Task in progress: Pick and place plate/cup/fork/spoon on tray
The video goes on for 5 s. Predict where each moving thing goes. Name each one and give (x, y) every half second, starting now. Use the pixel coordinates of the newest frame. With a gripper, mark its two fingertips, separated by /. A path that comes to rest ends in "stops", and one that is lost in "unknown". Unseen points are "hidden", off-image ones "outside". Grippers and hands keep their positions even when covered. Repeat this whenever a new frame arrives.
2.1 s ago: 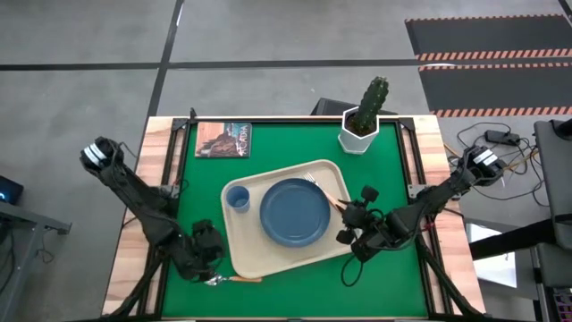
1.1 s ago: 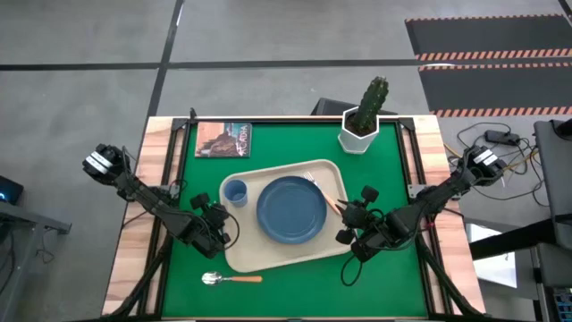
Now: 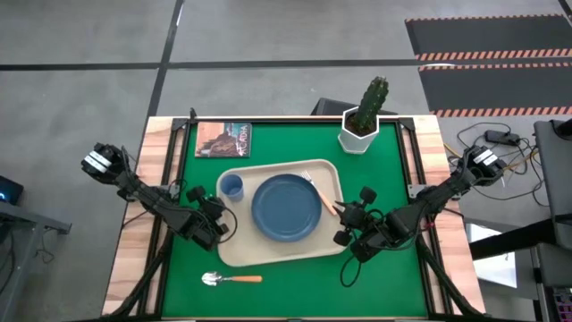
blue plate: (286, 207) (285, 207) (284, 207) (284, 207) (284, 207) (284, 207) (284, 207) (282, 211) (280, 214) stops
robot's left gripper: (225, 205)/(225, 205) (222, 200)/(222, 200) (215, 211)/(215, 211) (222, 205)/(222, 205) (224, 203)/(224, 203) (224, 203)/(224, 203) (224, 200)/(224, 200) (224, 200)/(224, 200) (224, 200)/(224, 200) (224, 200)/(224, 200) (232, 203)/(232, 203)
robot's right gripper: (334, 206)/(335, 204) (333, 207)/(334, 204) (332, 216)/(333, 214) (330, 210)/(330, 210) (328, 204)/(329, 203) (328, 214)/(331, 204) (325, 211)/(328, 202) (323, 212)/(327, 204) (325, 212)/(328, 207) (325, 211)/(327, 208) (329, 196)/(331, 193)

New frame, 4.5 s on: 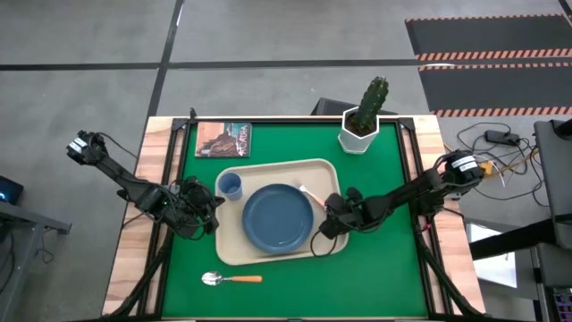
fork with wooden handle: (318, 201) (316, 195) (313, 190) (307, 194) (295, 215) (283, 235) (279, 243) (280, 243) (280, 243) (281, 242) (281, 237)
robot's left gripper: (224, 200)/(224, 200) (232, 203)/(232, 203) (253, 206)/(253, 206) (279, 200)/(280, 206) (289, 195)/(291, 207) (287, 195)/(288, 199) (276, 210)/(276, 211) (279, 230)/(279, 234) (275, 233)/(272, 244) stops
robot's right gripper: (325, 211)/(327, 208) (329, 196)/(331, 193) (329, 199)/(331, 197) (318, 204)/(321, 202) (301, 212)/(303, 210) (311, 204)/(311, 204) (320, 205)/(320, 205) stops

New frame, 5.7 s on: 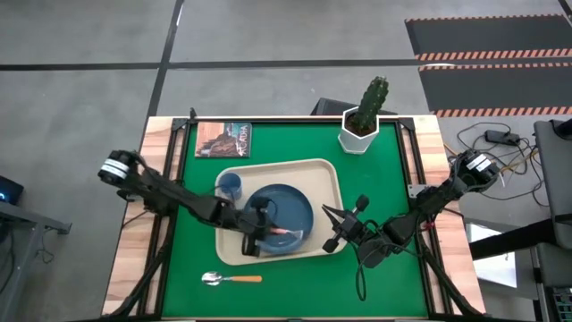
blue plate: (278, 218) (278, 218) (278, 218) (278, 218) (280, 218) (290, 219) (297, 219) stops
fork with wooden handle: (281, 232) (264, 229) (248, 227) (231, 227) (223, 224) (236, 219) (244, 216) stops
robot's left gripper: (280, 231)/(279, 233) (269, 220)/(269, 223) (240, 233)/(242, 235) (228, 233)/(230, 235) (217, 231)/(219, 233) (237, 235)/(240, 236) (239, 225)/(242, 226) (240, 223)/(245, 225) (238, 230)/(241, 236) (230, 228)/(230, 231) (240, 237)/(240, 237)
robot's right gripper: (324, 206)/(324, 206) (314, 206)/(314, 206) (313, 199)/(313, 199) (312, 200)/(312, 200) (313, 200)/(313, 200) (313, 200)/(313, 200) (313, 202)/(313, 202) (314, 202)/(314, 202) (315, 206)/(315, 206) (317, 217)/(317, 217) (335, 222)/(335, 222)

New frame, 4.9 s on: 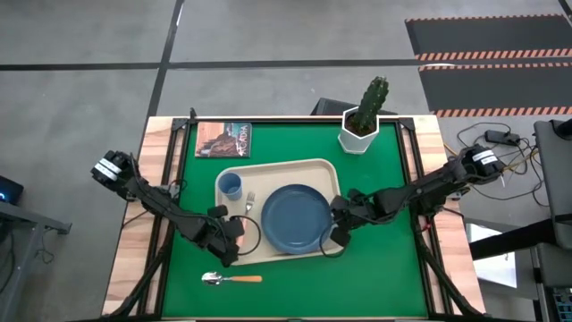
blue plate: (297, 219) (297, 219) (297, 219) (297, 219) (297, 219) (294, 218) (287, 215) stops
robot's left gripper: (237, 235)/(238, 236) (239, 238)/(239, 238) (245, 240)/(245, 241) (249, 235)/(249, 236) (249, 208)/(249, 209) (247, 200)/(247, 201) (248, 204)/(248, 204) (237, 263)/(237, 263) (227, 299)/(227, 299) (228, 294)/(228, 294) (230, 280)/(230, 289)

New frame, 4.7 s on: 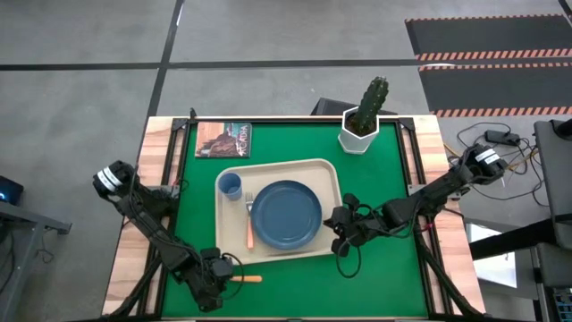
spoon with wooden handle: (231, 279) (231, 279) (231, 280) (231, 280) (236, 283) (249, 276) (270, 249) (279, 236) (278, 224) (278, 209) (281, 208)
robot's left gripper: (225, 287)/(226, 292) (231, 278)/(231, 287) (233, 281)/(233, 290) (232, 280)/(232, 287) (231, 289)/(231, 290) (250, 287)/(250, 288) (269, 251)/(268, 252) (275, 233)/(274, 234) (277, 219)/(277, 219) (281, 209)/(281, 210) (283, 208)/(282, 210)
robot's right gripper: (323, 224)/(323, 224) (323, 224)/(324, 224) (324, 224)/(324, 224) (324, 225)/(324, 224) (324, 225)/(324, 225) (324, 228)/(324, 228) (320, 229)/(320, 228) (308, 227)/(309, 217) (295, 228)/(297, 216) (288, 220)/(290, 209) (288, 214)/(289, 214)

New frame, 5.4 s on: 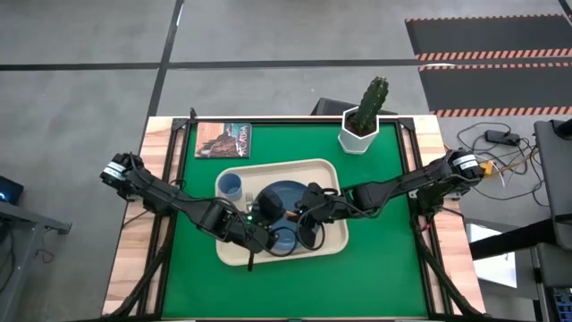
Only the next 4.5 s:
spoon with wooden handle: (282, 208) (296, 194) (318, 189) (341, 194) (331, 199) (325, 202) (327, 197) (328, 192) stops
robot's left gripper: (284, 209)/(282, 213) (288, 209)/(284, 217) (276, 189)/(277, 199) (249, 160)/(256, 170) (230, 153)/(237, 163) (229, 153)/(237, 163) (229, 153)/(237, 163) (231, 150)/(239, 159) stops
robot's right gripper: (288, 215)/(288, 215) (297, 207)/(297, 206) (330, 198)/(330, 198) (340, 204)/(340, 204) (329, 207)/(331, 207) (323, 211)/(327, 211) (335, 192)/(336, 192) (329, 181)/(329, 181) (328, 182)/(328, 182) (332, 186)/(332, 186)

